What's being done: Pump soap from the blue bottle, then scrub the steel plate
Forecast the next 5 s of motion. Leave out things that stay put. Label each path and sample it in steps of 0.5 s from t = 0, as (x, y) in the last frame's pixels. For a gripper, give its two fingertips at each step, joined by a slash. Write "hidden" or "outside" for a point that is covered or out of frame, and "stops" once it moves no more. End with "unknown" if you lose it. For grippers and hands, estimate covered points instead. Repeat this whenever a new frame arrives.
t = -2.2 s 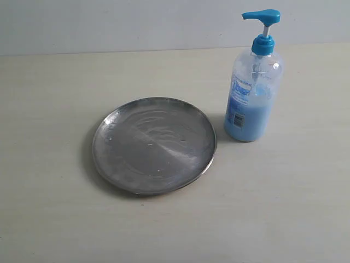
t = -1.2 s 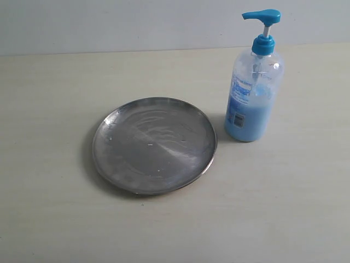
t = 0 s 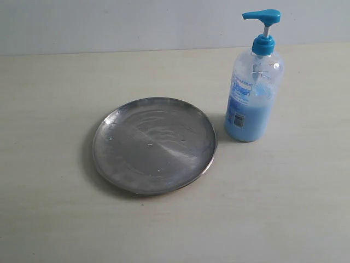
blue soap pump bottle: (254, 88) (254, 88) (254, 88) (254, 88) (254, 88) (253, 87) (250, 85) (246, 85) (239, 87) (230, 91) (230, 91)
robot's right gripper: outside outside (301, 81)/(342, 82) (251, 100)/(305, 94) (242, 106)/(292, 96) (223, 89)/(268, 80) (224, 83)/(262, 77) (220, 86)/(258, 78) (212, 91)/(249, 76) (207, 95)/(245, 78) (204, 96)/(242, 78)

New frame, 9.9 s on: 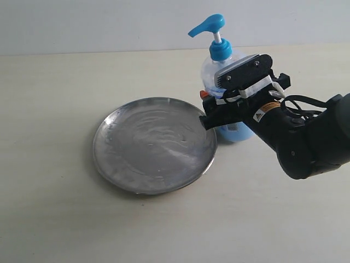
robot's left gripper: outside outside (17, 22)/(58, 24) outside/(177, 1) outside (206, 22)/(207, 23) (207, 12)/(208, 12) (208, 18)/(209, 18) (209, 23)/(210, 24) (208, 30)/(209, 31) (211, 44)/(212, 44)
robot's right gripper: (203, 94)/(241, 75) (200, 95)/(237, 75) (199, 95)/(236, 74) (197, 97)/(233, 74) stops

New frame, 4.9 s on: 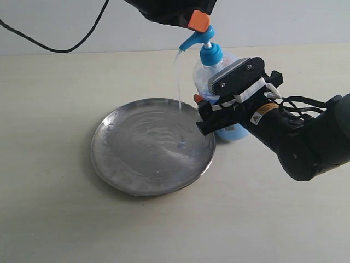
blue soap pump bottle: (222, 92) (225, 91) (226, 91) (226, 85) (243, 76) (244, 84) (244, 87) stops
robot's left gripper: (210, 40)/(211, 41) (213, 50)/(214, 50) (216, 44)/(216, 44) outside outside outside outside stops
robot's right gripper: (195, 98)/(231, 75) (197, 97)/(233, 75) (198, 96)/(235, 74) (201, 90)/(239, 71) (216, 77)/(259, 67) (219, 85)/(260, 80) (219, 83)/(260, 79) (215, 78)/(262, 71) (214, 62)/(266, 55) (228, 53)/(284, 47) (223, 50)/(281, 43)

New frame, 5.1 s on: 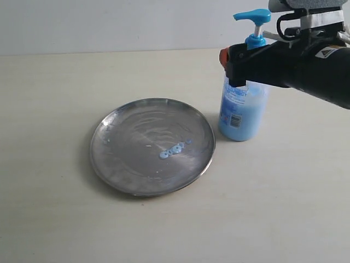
robot's left gripper: outside outside outside outside outside (39, 122)/(39, 123) (114, 134)/(115, 134) (155, 141)/(156, 141) (166, 151)/(167, 151) (168, 159)/(169, 159) (178, 150)/(178, 150)
robot's right gripper: (222, 56)/(280, 48) (204, 120)/(254, 103) (259, 178)/(306, 146) (296, 121)/outside outside outside stops

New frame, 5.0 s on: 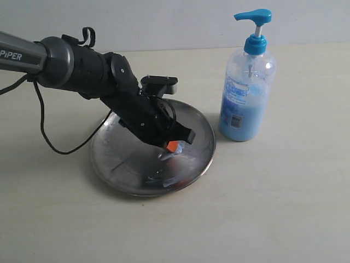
robot's left gripper: (178, 150)/(178, 150) (190, 144)/(190, 144) (198, 131)/(199, 131) (197, 144)/(197, 144) (186, 153)/(187, 153) (172, 149)/(173, 150) (194, 142)/(195, 143) (176, 151)/(177, 151) (188, 140)/(189, 140) (197, 144)/(198, 145) (187, 138)/(188, 138)

